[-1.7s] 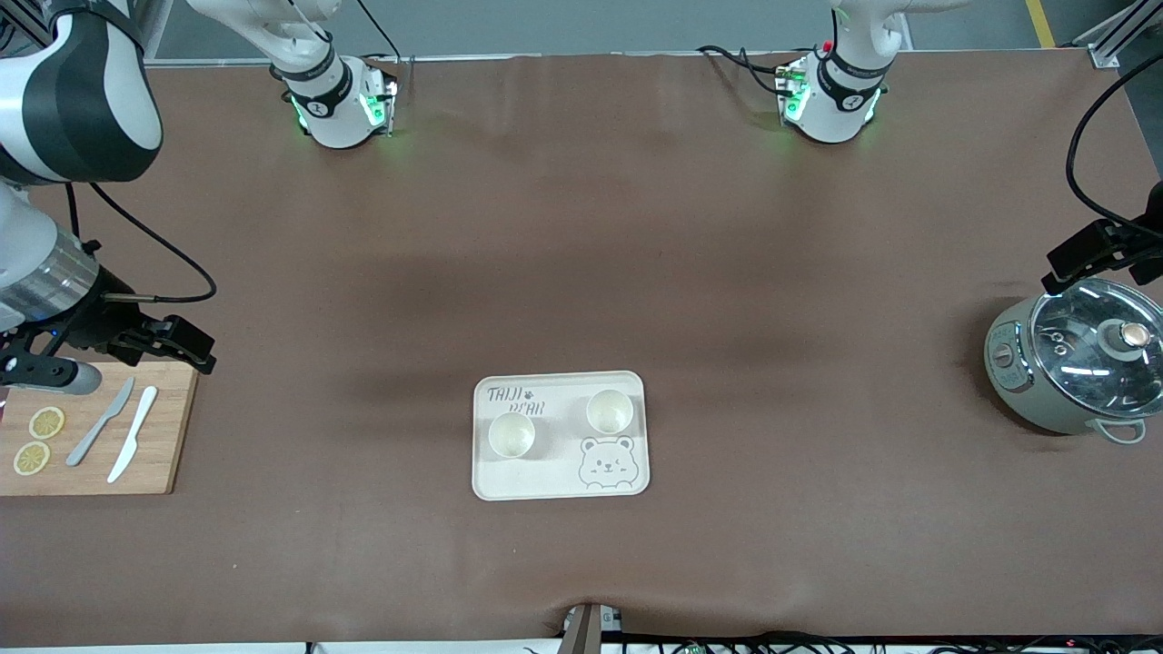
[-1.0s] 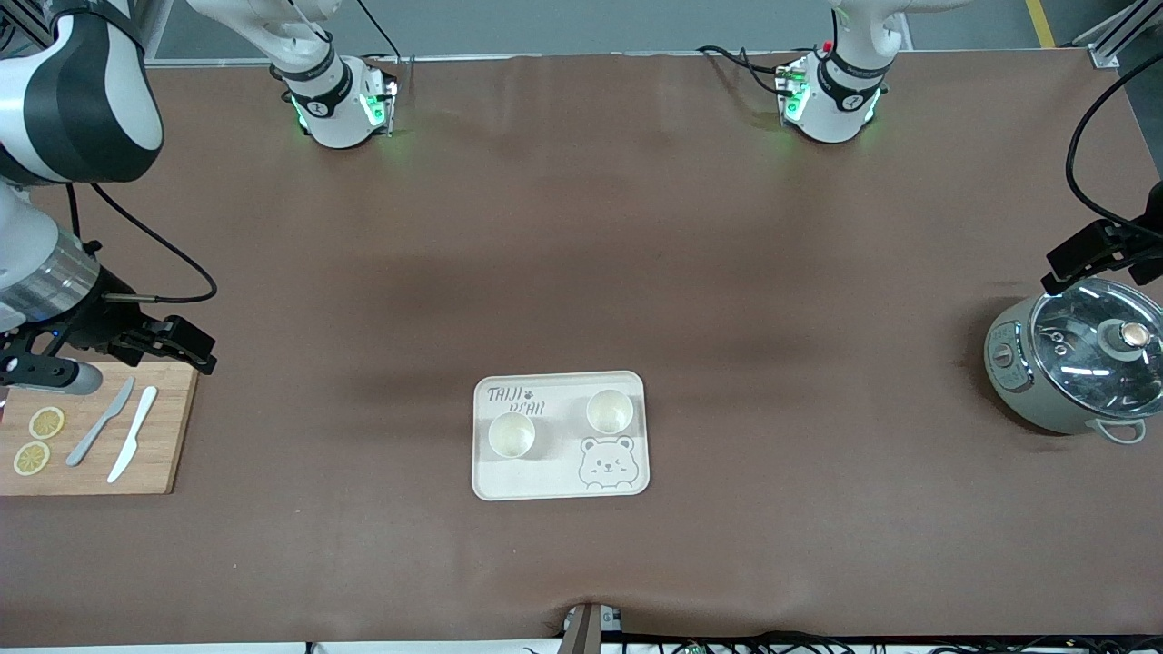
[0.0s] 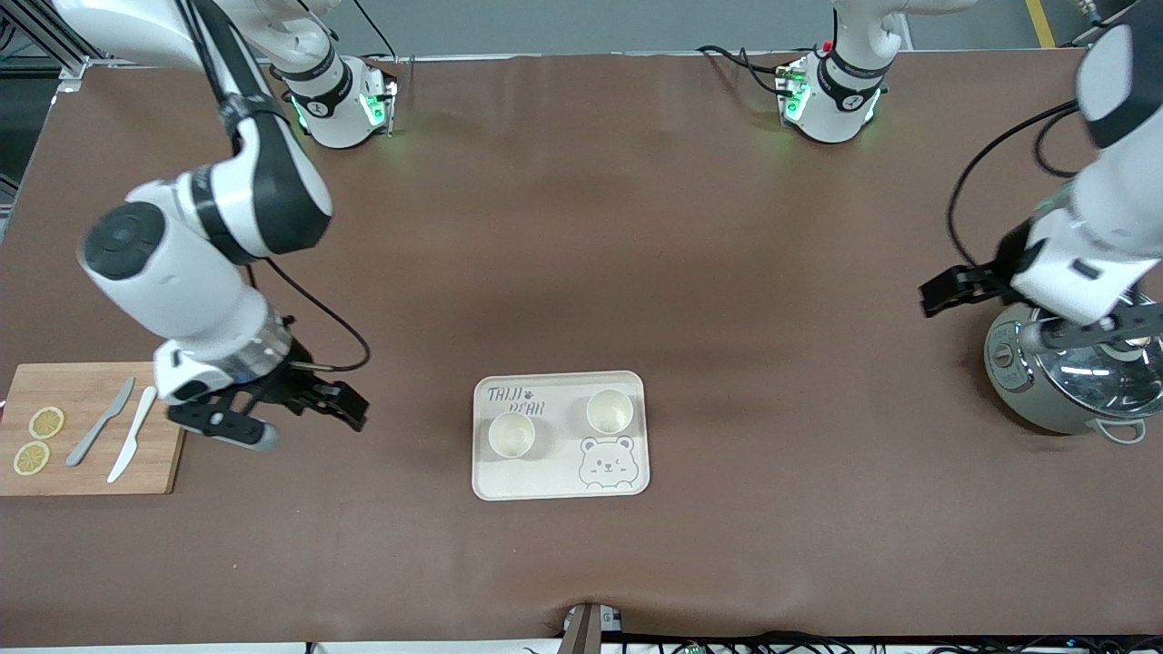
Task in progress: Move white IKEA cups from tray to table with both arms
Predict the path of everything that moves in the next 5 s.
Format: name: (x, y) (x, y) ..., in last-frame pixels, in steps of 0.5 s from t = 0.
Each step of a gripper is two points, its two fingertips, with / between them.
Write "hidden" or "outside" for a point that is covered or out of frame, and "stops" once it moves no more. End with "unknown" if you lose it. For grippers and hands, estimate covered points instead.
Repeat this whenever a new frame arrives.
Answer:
white cup: (512, 436) (512, 436) (512, 436) (512, 436) (512, 436) (512, 436) (506, 437) (495, 436) (478, 432) (438, 427) (322, 420)
white cup: (611, 411) (611, 411) (611, 411) (611, 411) (611, 411) (611, 411) (611, 411) (616, 411) (626, 413) (649, 413) (709, 411)
robot's left gripper: (930, 310)/(1001, 299) (816, 336)/(880, 319) (705, 376)/(761, 354) (639, 392)/(688, 369) (614, 398)/(660, 377) (607, 401)/(651, 381) (610, 402)/(642, 387) (621, 403)/(626, 401) (624, 413)/(626, 412) (662, 405)/(663, 404) (726, 401)/(728, 400)
robot's right gripper: (304, 410)/(359, 424) (394, 418)/(445, 433) (436, 426)/(484, 438) (445, 425)/(493, 434) (462, 429)/(509, 437) (464, 430)/(509, 438) (479, 436)/(497, 439) (487, 439)/(489, 439) (485, 437)/(487, 437) (424, 428)/(426, 428) (278, 418)/(280, 418)

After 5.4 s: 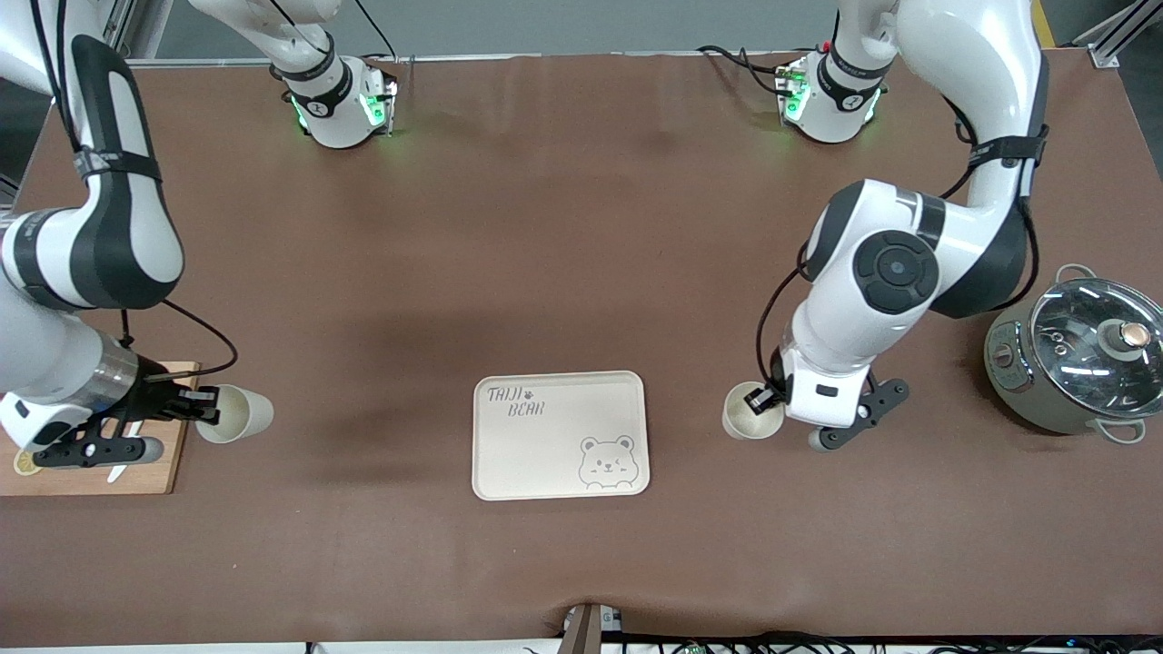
white cup: (236, 414) (237, 428) (274, 437) (299, 438) stops
white cup: (752, 411) (816, 412) (870, 416) (890, 422) (878, 435) stops
robot's left gripper: (768, 402)/(770, 401) (834, 403)/(836, 402) (907, 405)/(909, 404) (912, 416)/(914, 415) (897, 431)/(899, 430) (889, 432)/(890, 431) (878, 435)/(899, 428) (876, 446)/(925, 431) (909, 432)/(963, 416) (948, 378)/(1012, 365) (968, 308)/(1041, 299)
robot's right gripper: (214, 418)/(216, 418) (212, 437)/(214, 437) (252, 443)/(254, 442) (283, 445)/(285, 444) (284, 446)/(286, 445) (286, 447)/(288, 447) (284, 448)/(288, 448) (255, 458)/(295, 452) (189, 466)/(247, 457) (119, 461)/(189, 448) (105, 423)/(179, 407)

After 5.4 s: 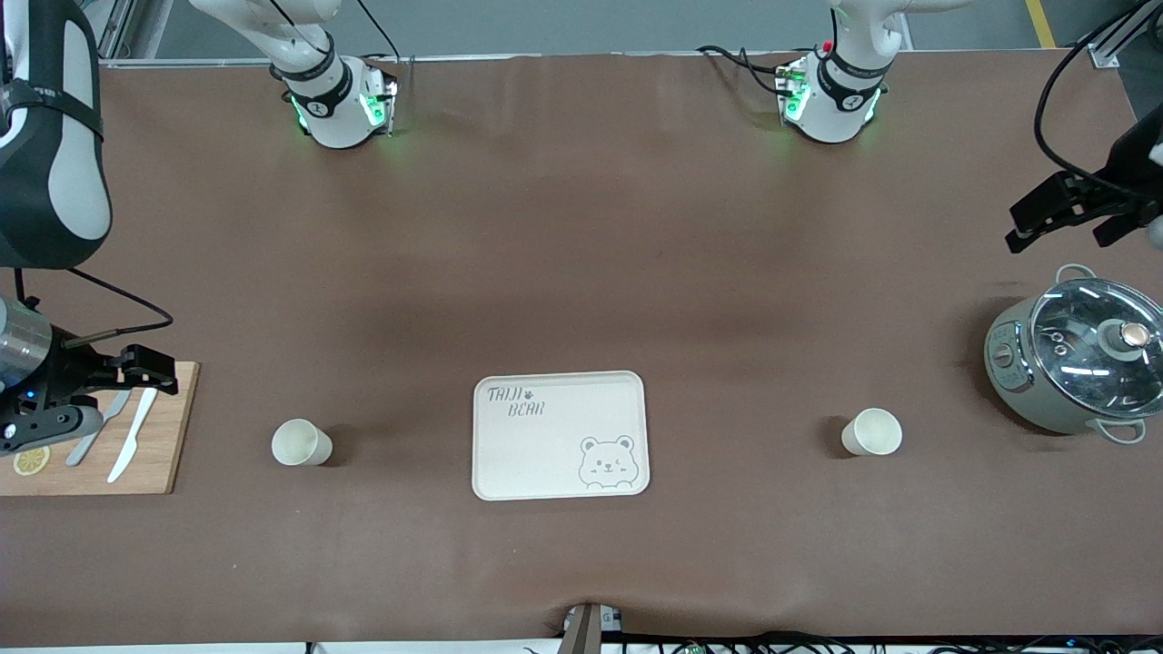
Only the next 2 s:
robot's right gripper: (101, 407)/(174, 388) (100, 407)/(173, 388) (98, 349)/(169, 344) (73, 254)/(150, 252) unknown

